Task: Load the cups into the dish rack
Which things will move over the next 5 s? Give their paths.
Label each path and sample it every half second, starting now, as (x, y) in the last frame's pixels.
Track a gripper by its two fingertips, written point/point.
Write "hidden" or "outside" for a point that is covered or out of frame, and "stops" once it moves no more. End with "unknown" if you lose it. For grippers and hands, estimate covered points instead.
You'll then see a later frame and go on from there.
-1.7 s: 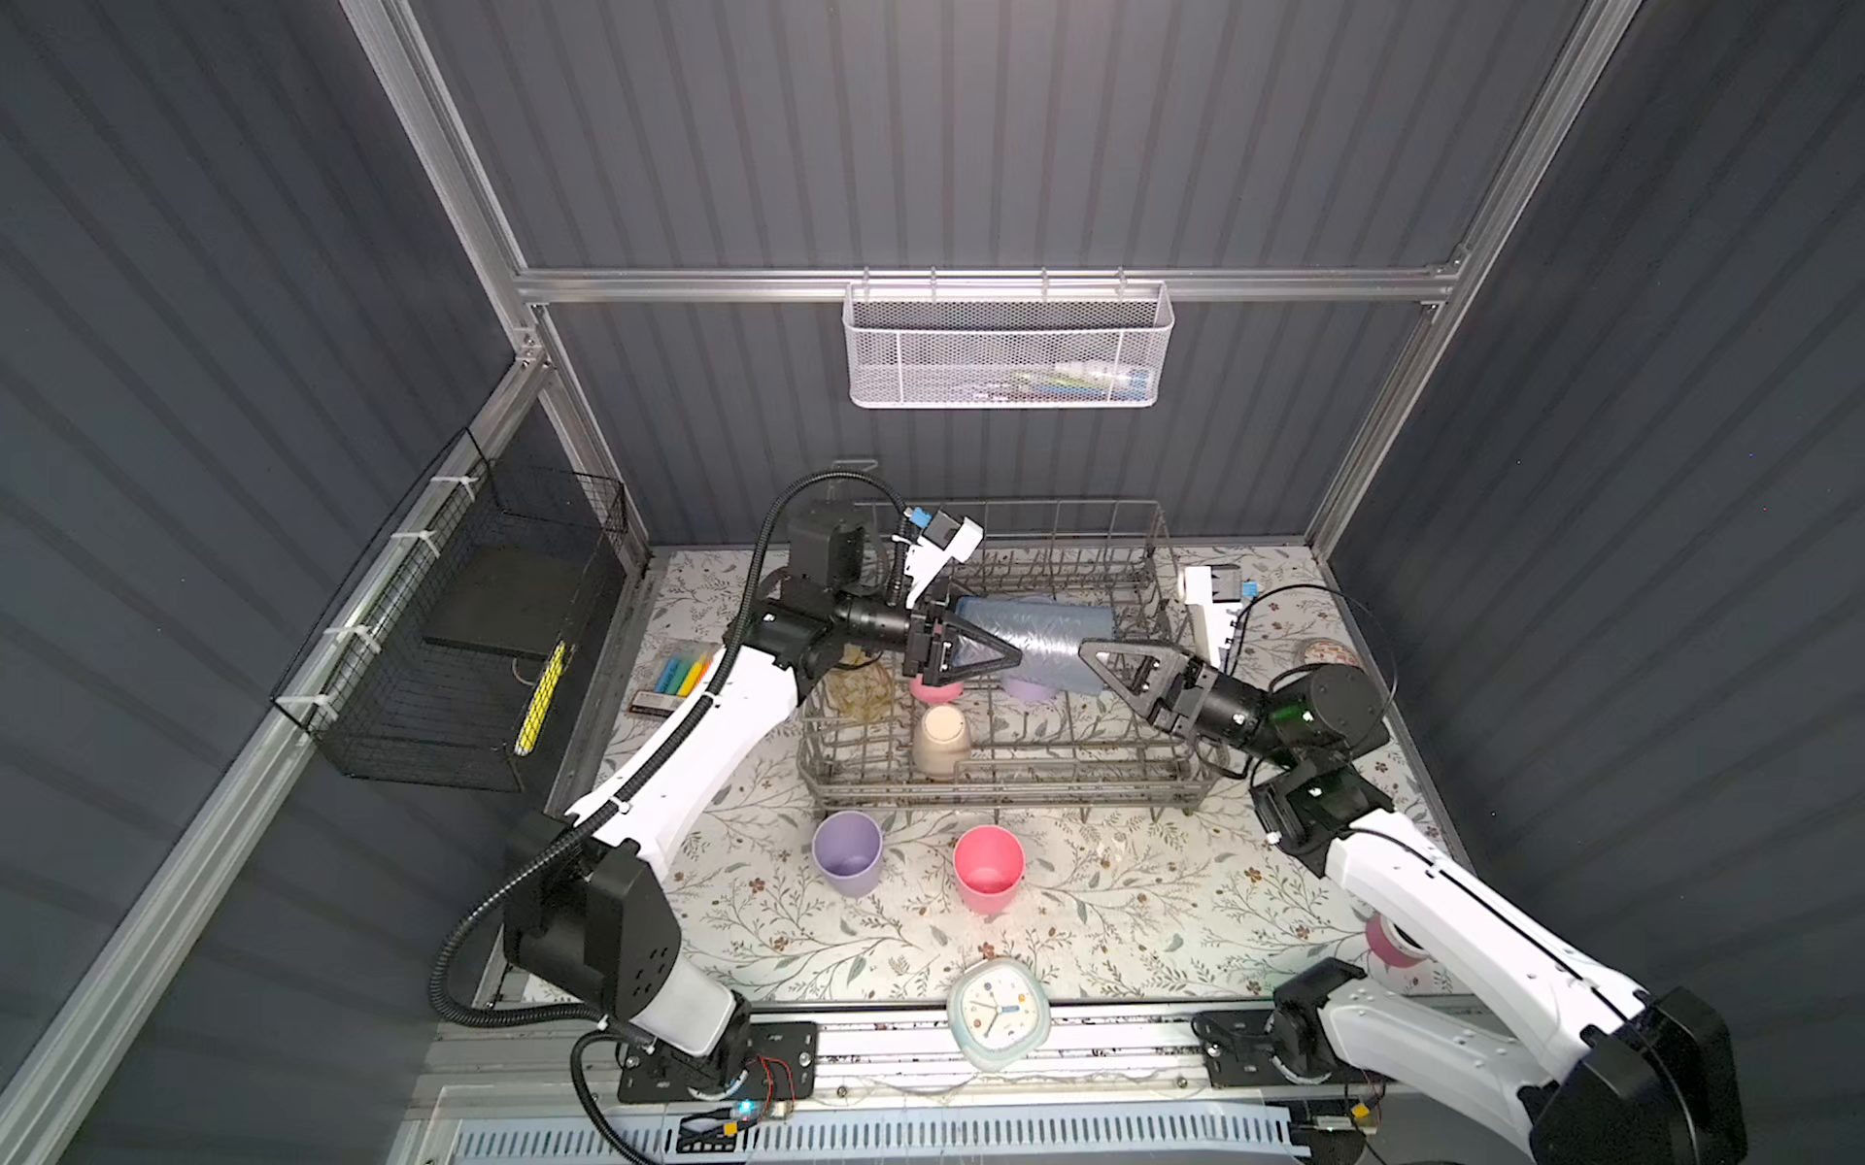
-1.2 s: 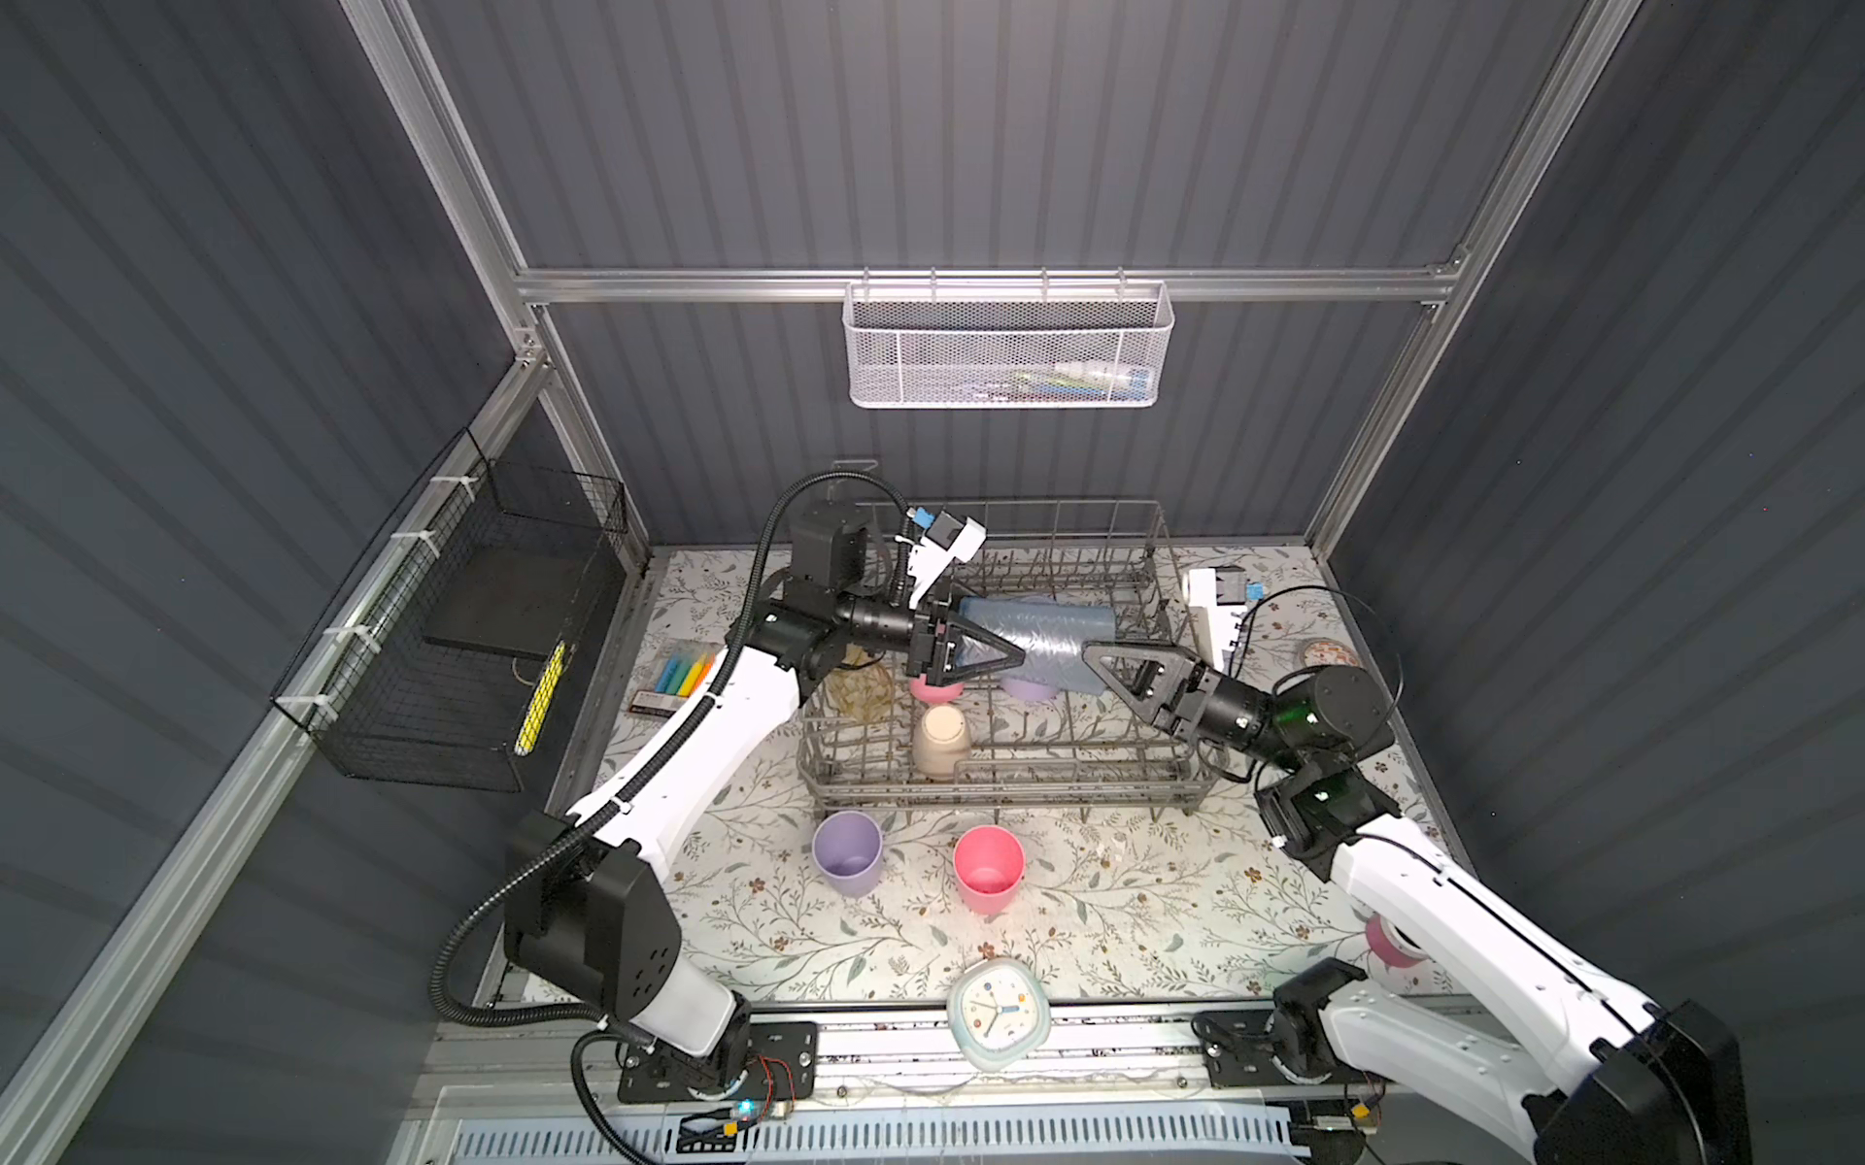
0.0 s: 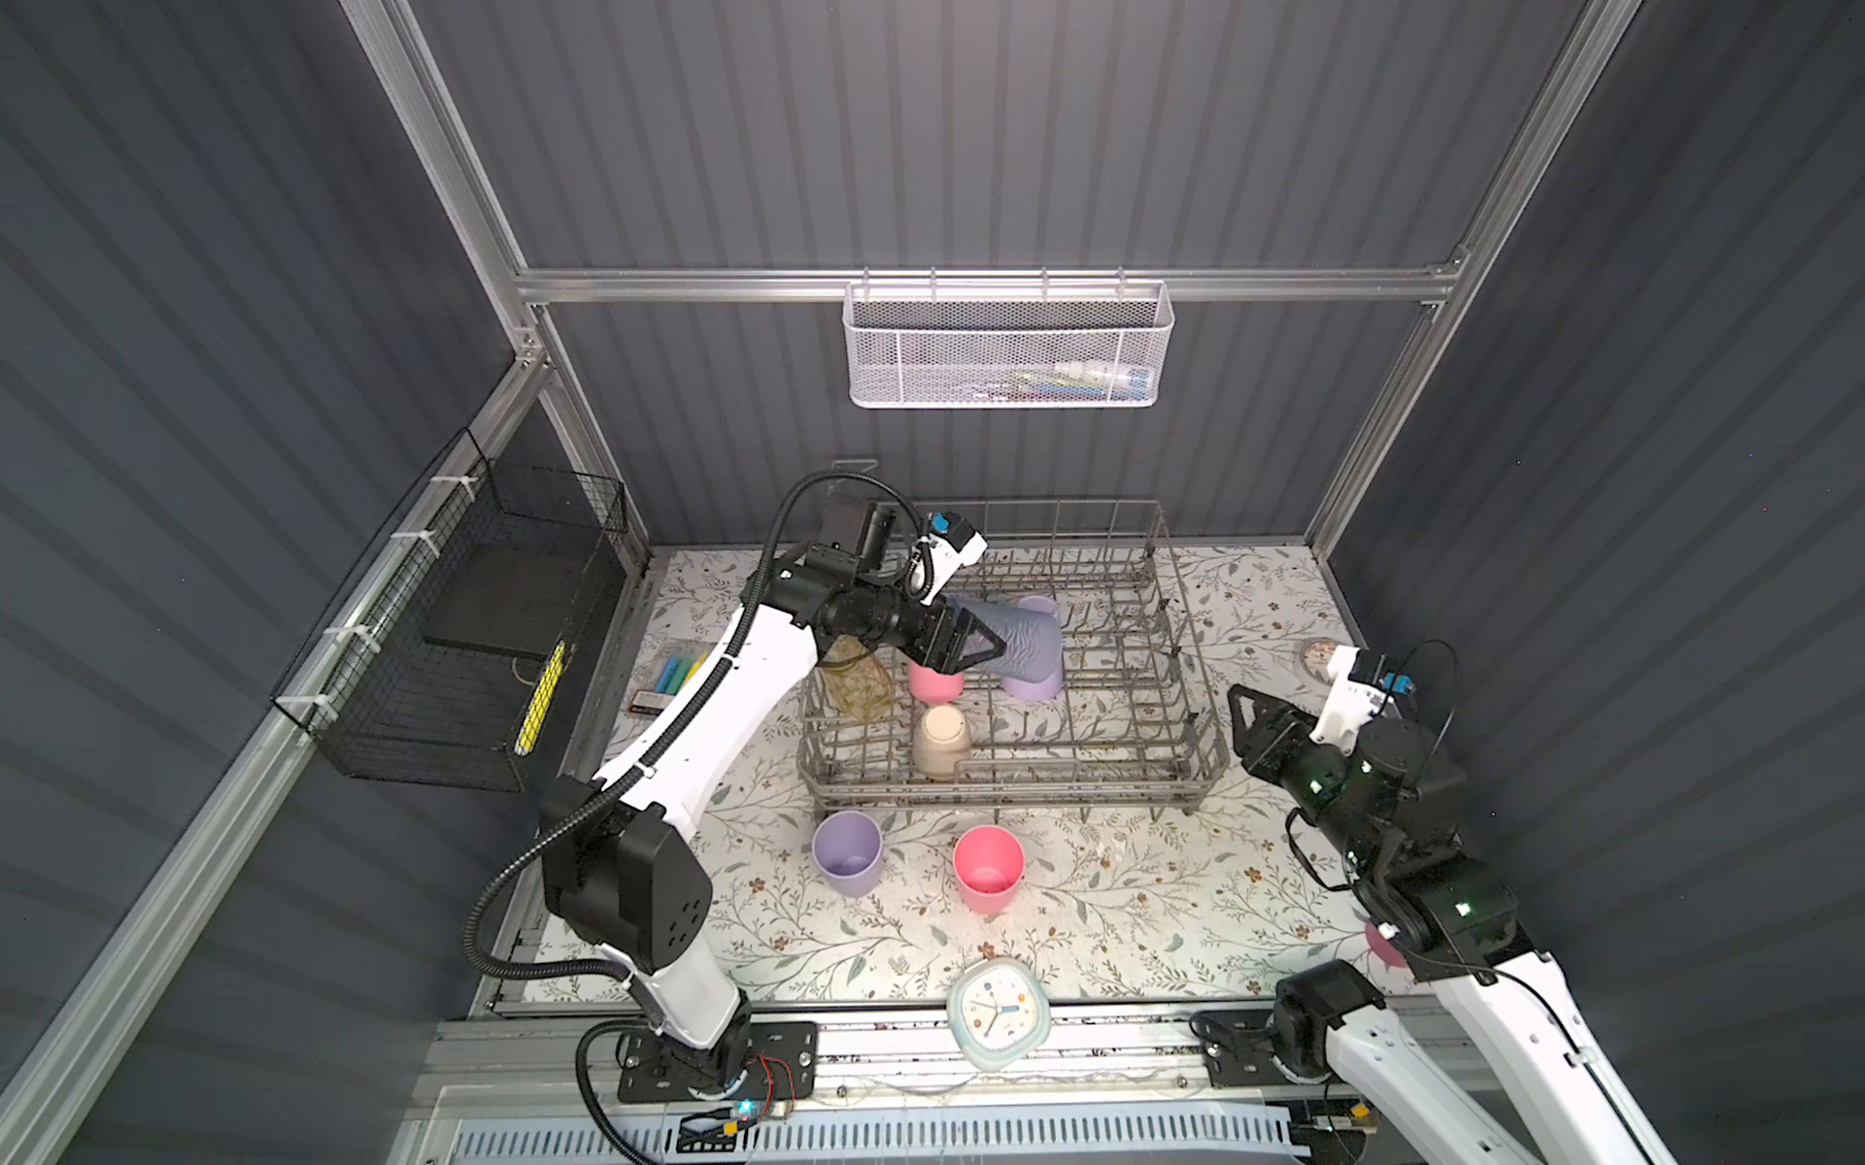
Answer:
translucent blue tumbler: (1008, 638) (1015, 656) (1022, 675) (1029, 693) (1036, 700) stops
robot's left gripper: (970, 627)/(1003, 649) (976, 664)/(1011, 689) (990, 681)/(1024, 707) (994, 684)/(1029, 713) (1006, 688)/(1039, 721) (1006, 685)/(1039, 719) (1013, 684)/(1045, 722) (1021, 691)/(1051, 735) (1007, 693)/(1041, 744) (1002, 665)/(1039, 720) (977, 629)/(1024, 682)

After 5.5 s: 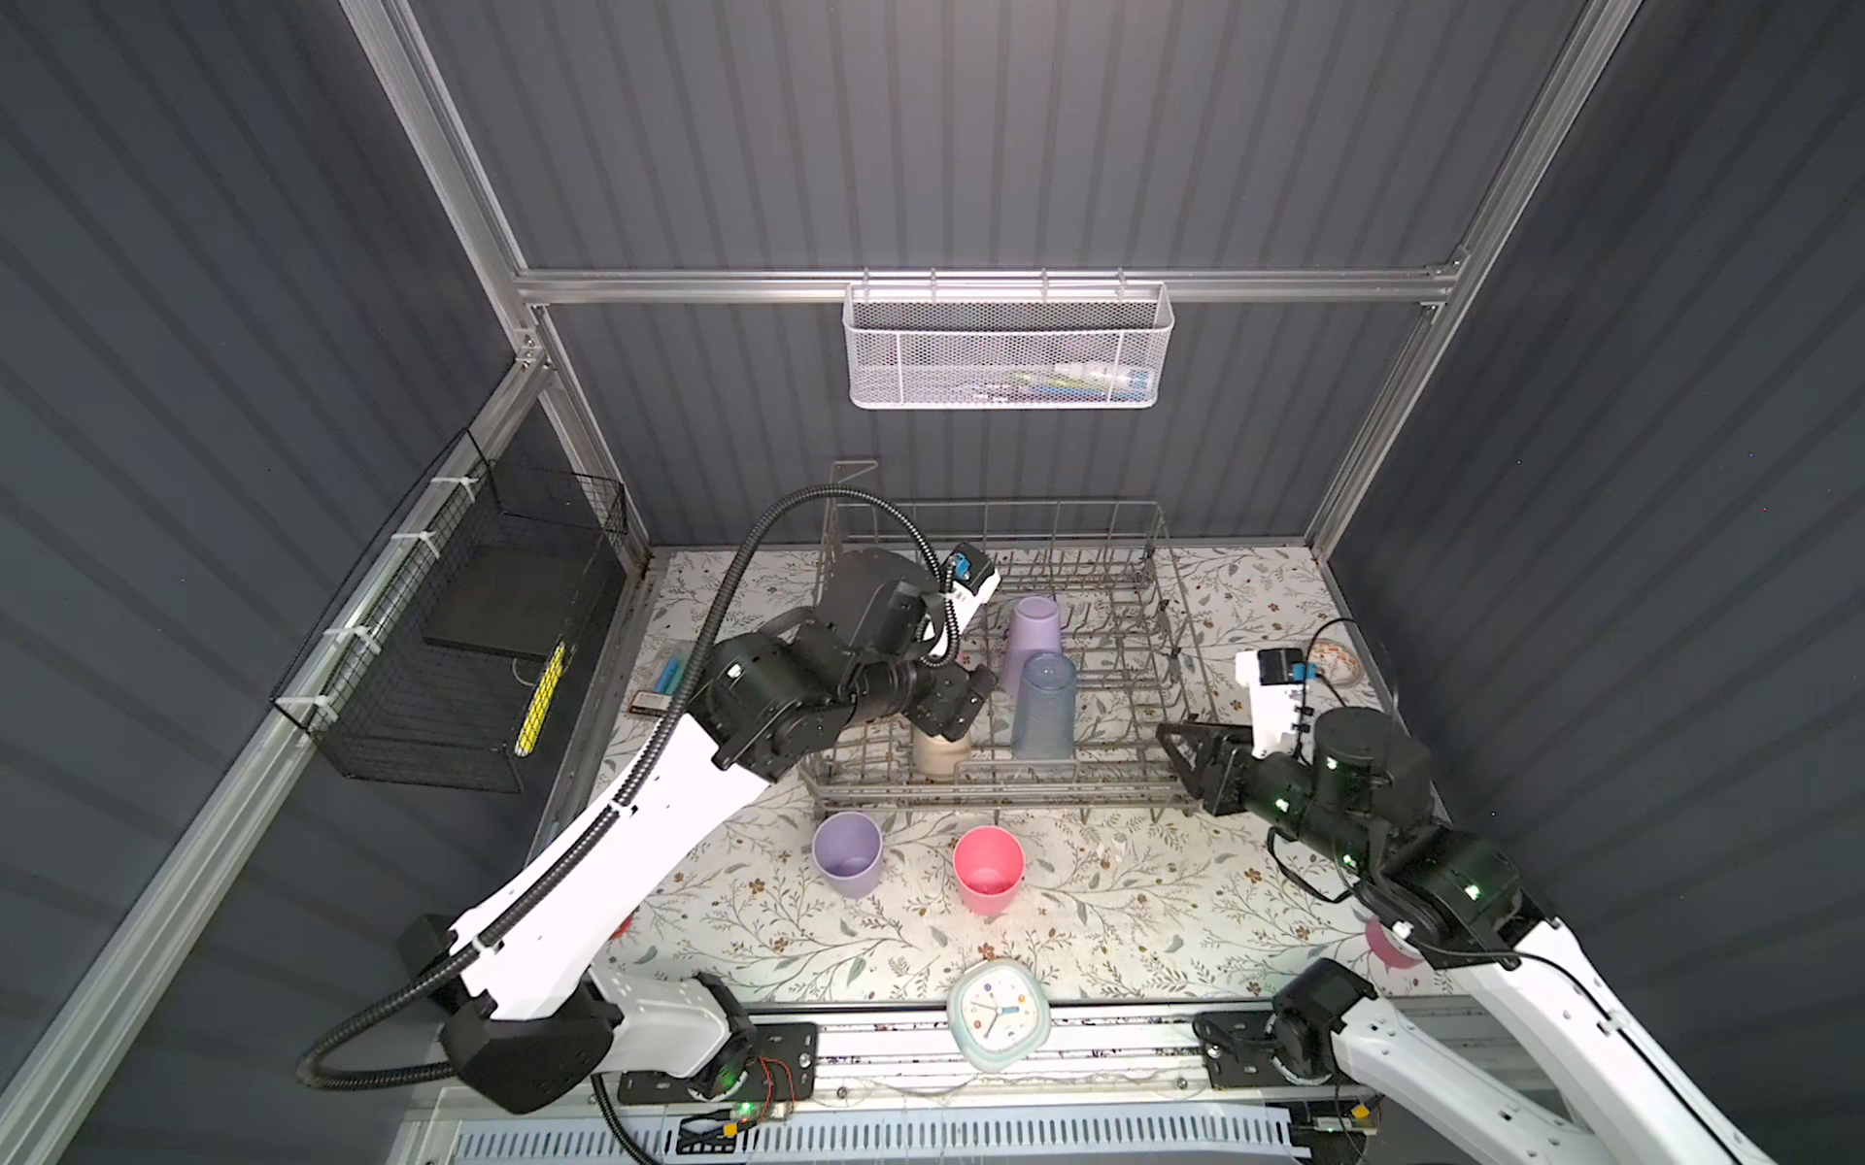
pink cup: (988, 868) (988, 868) hidden hidden hidden hidden hidden (1043, 751) (1043, 670) (1084, 664) (1095, 667)
robot's left gripper: (936, 635)/(995, 681) (934, 774)/(974, 817) (997, 865)/(1027, 921) (1009, 862)/(1035, 904) (1008, 873)/(1022, 896) (1013, 880)/(1014, 881) (1042, 845)/(1043, 846) (1044, 774)/(1045, 775) (1044, 690)/(1045, 691) (1076, 678)/(1076, 679) (1081, 676)/(1081, 677)
robot's right gripper: (1159, 726)/(1182, 725) (1133, 729)/(1158, 727) (1137, 725)/(1163, 725) (1151, 723)/(1177, 725) (1159, 725)/(1184, 728) (1156, 723)/(1181, 725) (1153, 719)/(1177, 722) (1145, 696)/(1166, 697) (1136, 694)/(1140, 699) (1131, 684)/(1126, 689) (1124, 676)/(1117, 684)

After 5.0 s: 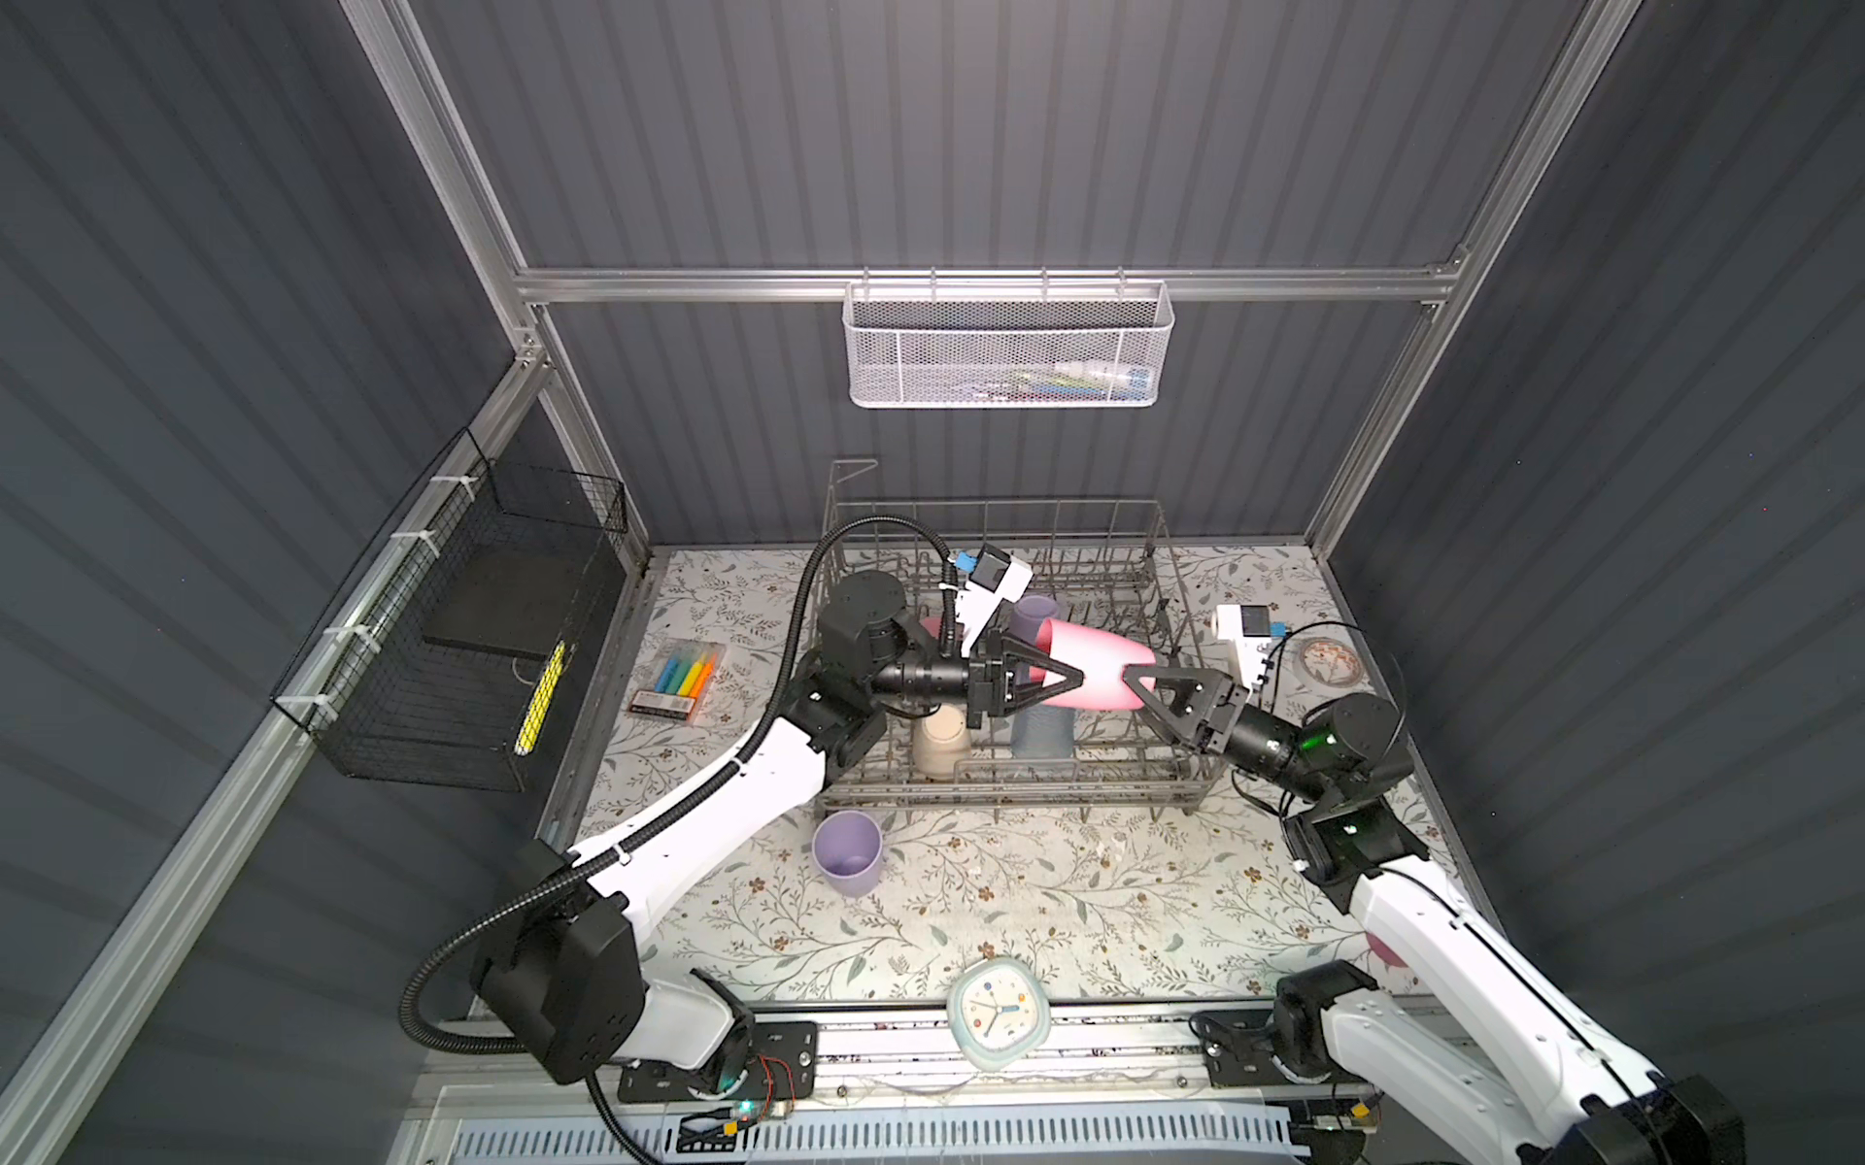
pink cup: (1096, 667) (1093, 664) (1090, 661) (1090, 661) (1098, 663) (1135, 649) (1156, 635) (1155, 626) (1144, 638) (1135, 649) (1130, 658)
robot's left gripper: (1081, 676)/(1081, 677) (1080, 678)/(1080, 679) (1078, 678)/(1078, 678) (1077, 677)/(1077, 678) (1074, 685)/(1077, 698) (1034, 689)/(1041, 710) (1008, 716)/(1017, 738) (1002, 731)/(1011, 752) stops
robot's right gripper: (1125, 676)/(1117, 683) (1112, 675)/(1104, 681) (1105, 670)/(1096, 676) (1102, 666)/(1094, 672) (1113, 671)/(1107, 671) (1144, 650)/(1165, 650) (1154, 628)/(1203, 631) (1144, 606)/(1194, 604) (1127, 622)/(1175, 617) (1119, 638)/(1166, 633) (1114, 650)/(1159, 645)

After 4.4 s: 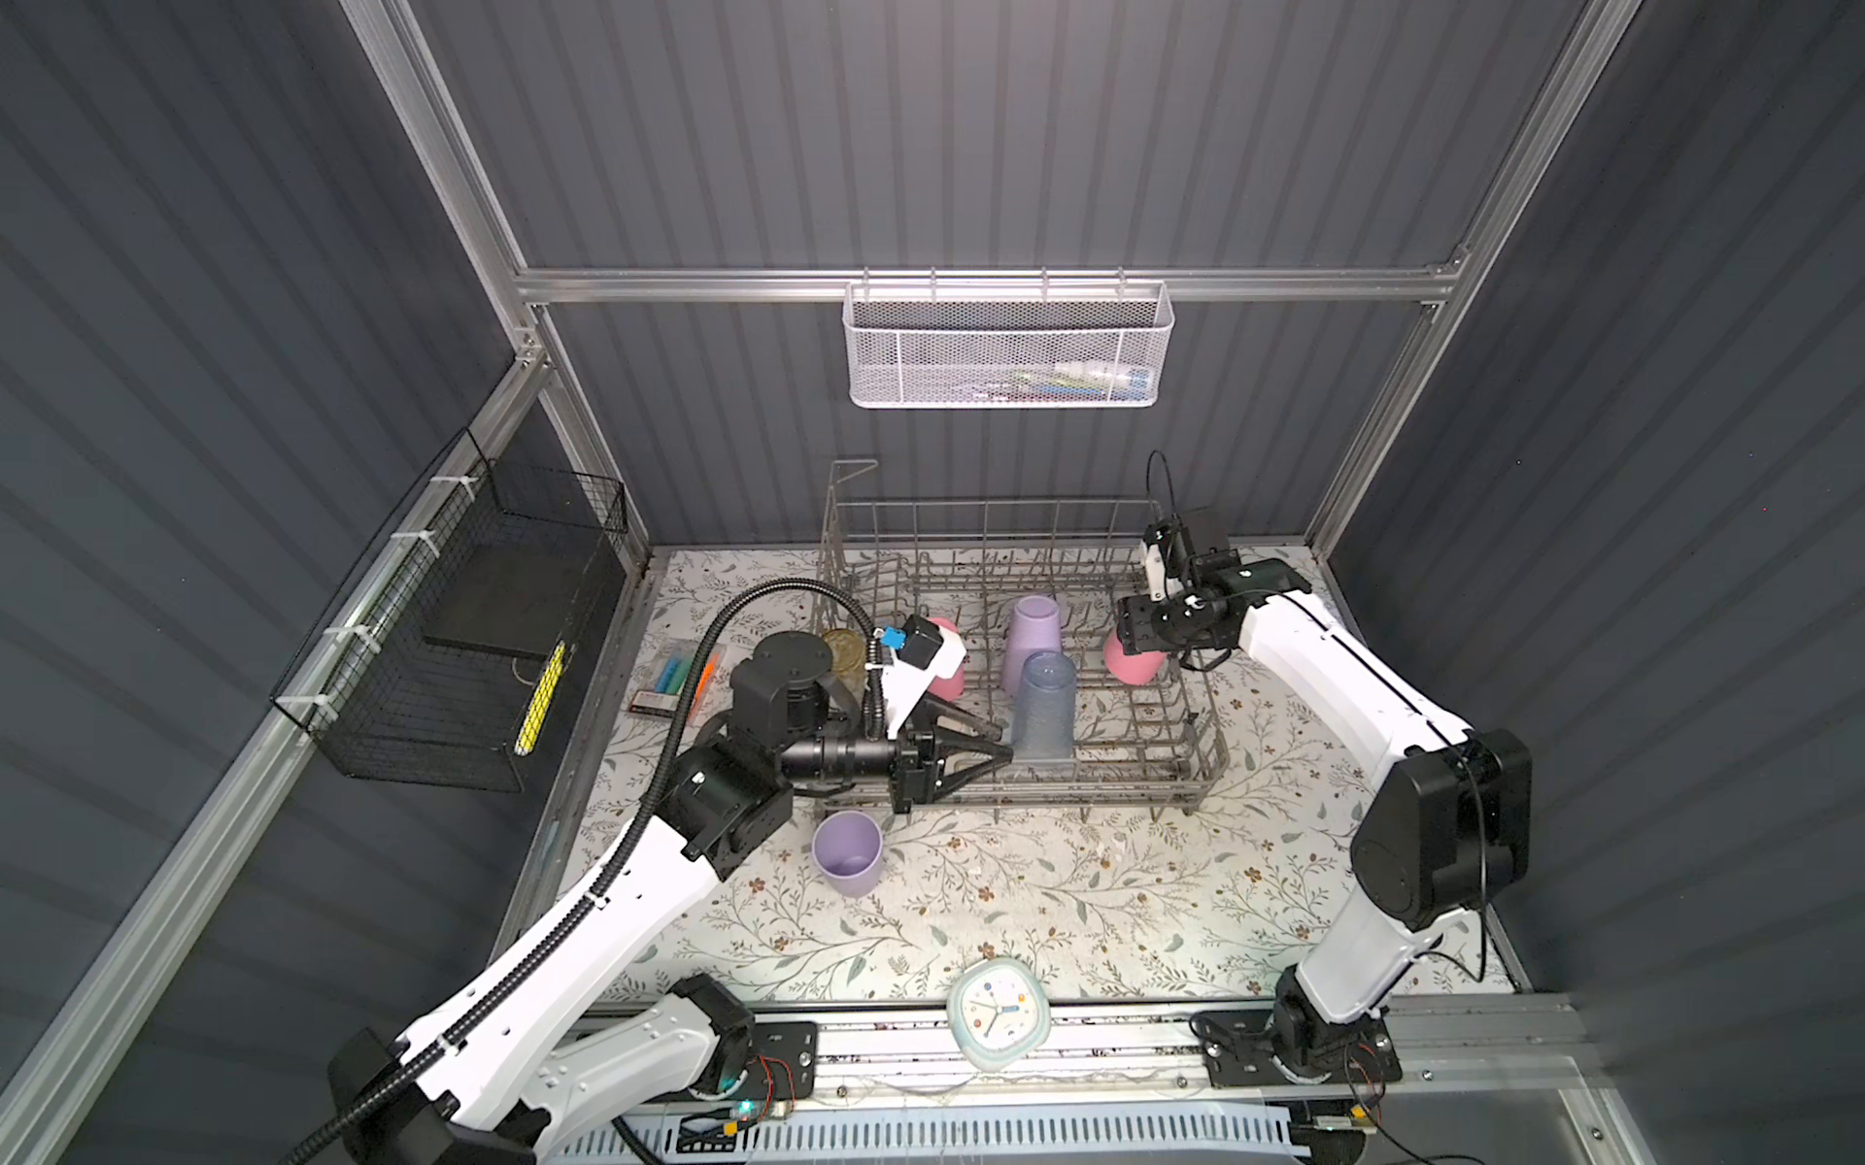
robot's left gripper: (1002, 735)/(1011, 755) (1005, 740)/(1014, 759) (1007, 742)/(1015, 760) (1007, 744)/(1015, 763) (976, 764)/(988, 783) (916, 810)/(935, 823) (880, 843)/(902, 849) (864, 853)/(889, 857) (869, 866)/(890, 871) (873, 863)/(876, 863) (893, 830)/(896, 830)
robot's right gripper: (1121, 632)/(1168, 628) (1115, 647)/(1160, 642) (1106, 651)/(1151, 646) (1102, 647)/(1158, 642) (1136, 607)/(1203, 605) (1179, 604)/(1253, 607) (1169, 622)/(1242, 625) (1166, 633)/(1238, 637) (1167, 637)/(1239, 641) (1160, 639)/(1232, 642) (1151, 637)/(1221, 642)

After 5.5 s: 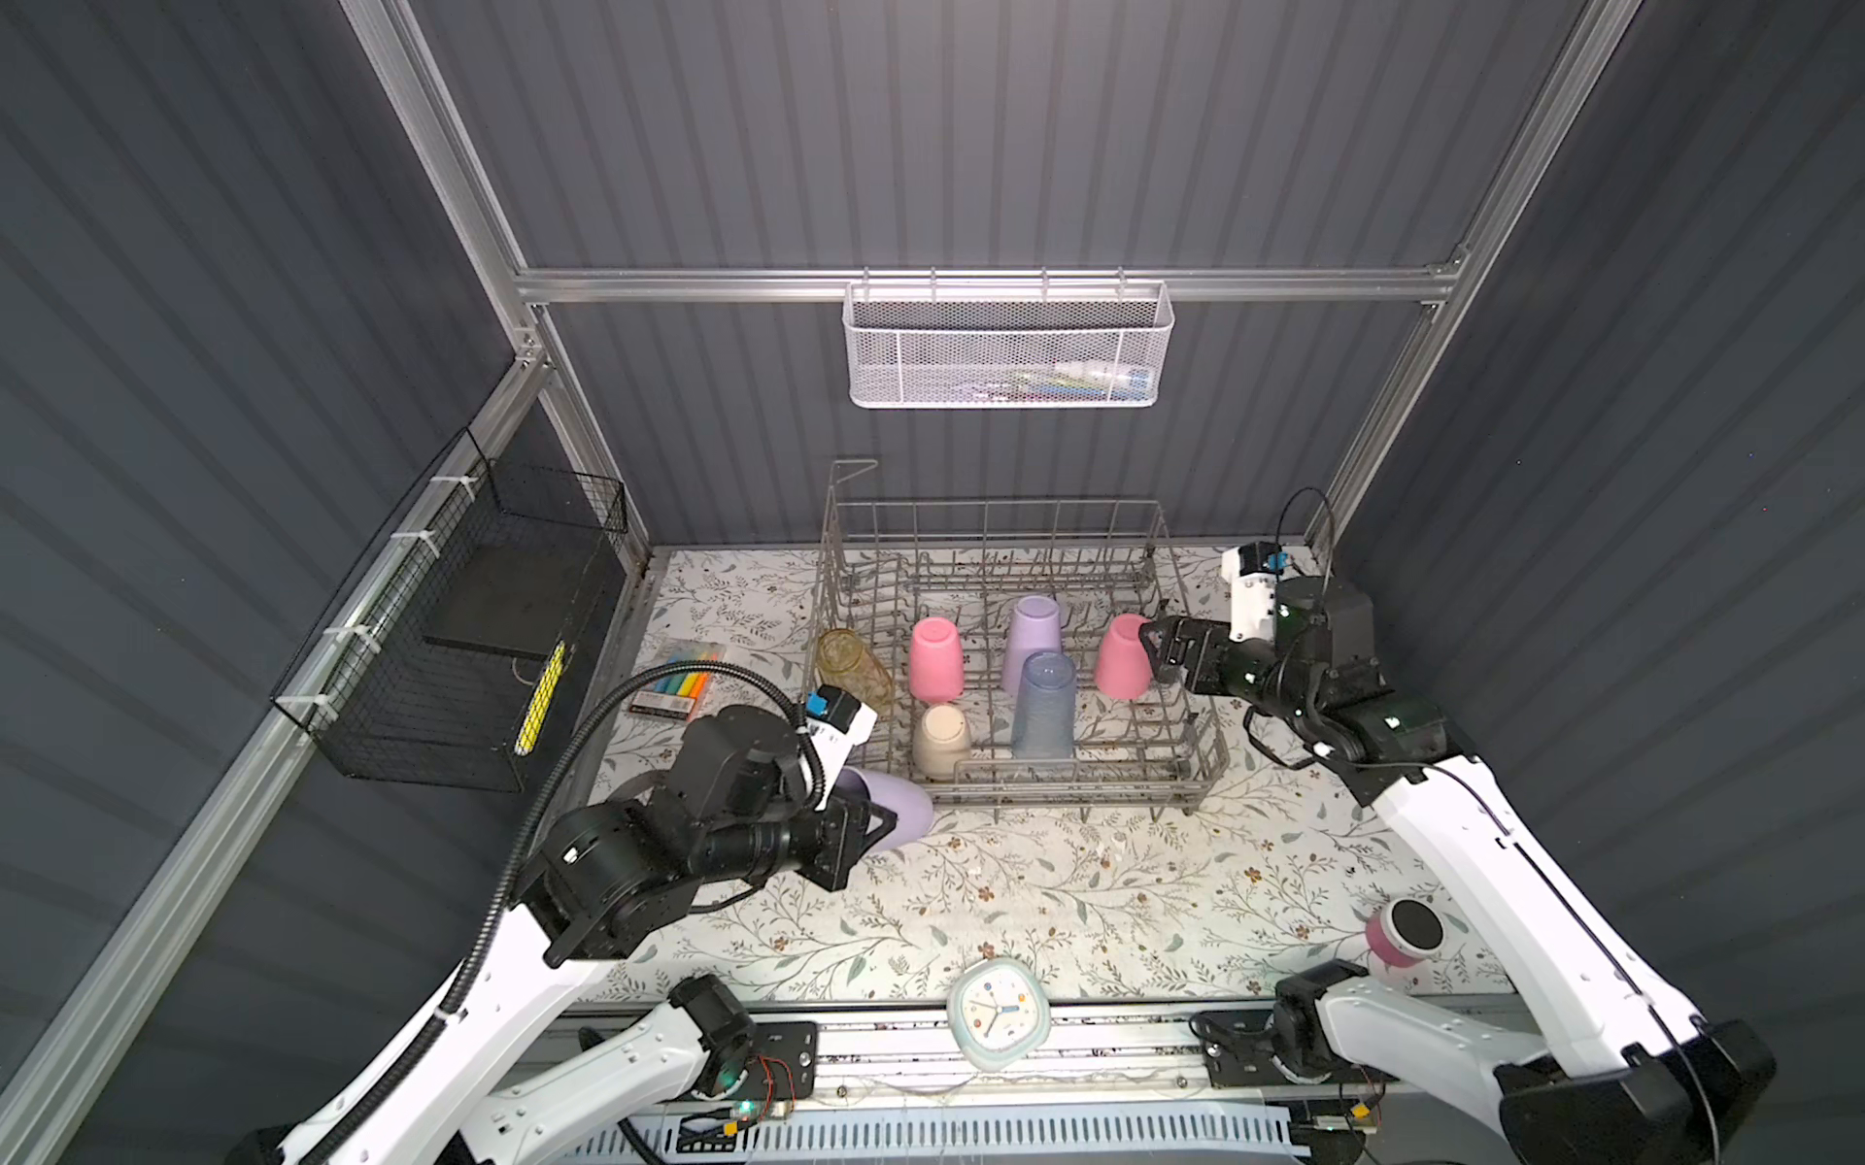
lavender cup: (880, 810) (967, 740) (1025, 703) (1047, 684) stops
robot's left gripper: (892, 822)/(894, 823) (966, 753)/(968, 755) (1019, 722)/(1020, 724) (1031, 696)/(1032, 697) stops
robot's right gripper: (1141, 631)/(1207, 636) (1114, 641)/(1159, 642) (1100, 656)/(1123, 652) (1106, 671)/(1116, 660) (1100, 672)/(1104, 661) (1085, 678)/(1083, 666) (1075, 678)/(1073, 669) stops

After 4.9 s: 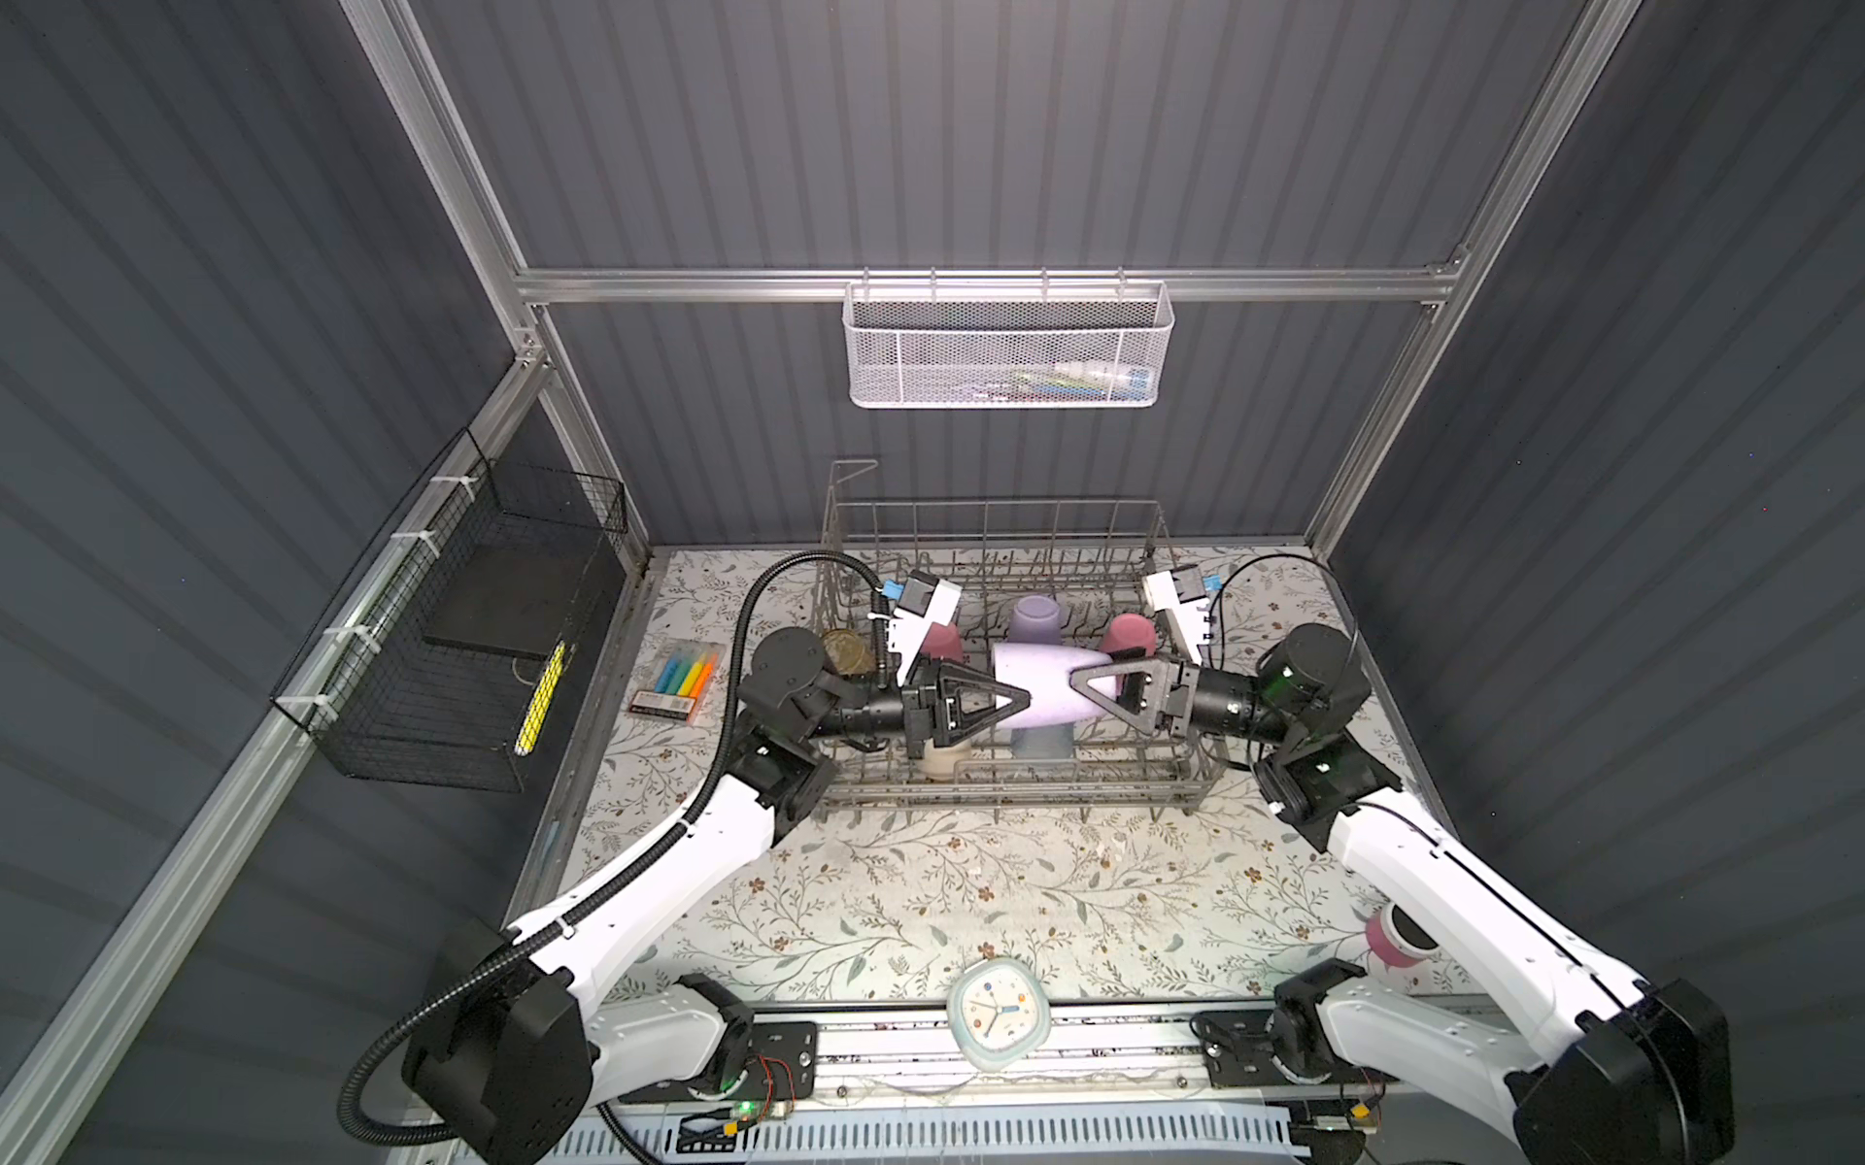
lavender cup: (1052, 684) (1050, 681) (1045, 680) (1046, 683) (1100, 673) (1154, 680) (1169, 707) (1160, 716) (1152, 725) stops
robot's left gripper: (1026, 693)/(1026, 695) (1025, 691)/(1025, 692) (1022, 692)/(1022, 694) (1019, 688)/(1021, 703) (987, 694)/(991, 717) (967, 709)/(976, 734) (967, 711)/(976, 736) stops
robot's right gripper: (1071, 683)/(1065, 672) (1071, 686)/(1064, 675) (1063, 684)/(1057, 675) (1066, 687)/(1062, 676) (1106, 663)/(1125, 655) (1158, 680)/(1206, 678) (1164, 700)/(1213, 696) (1152, 707)/(1200, 704) (1139, 717)/(1185, 713) stops

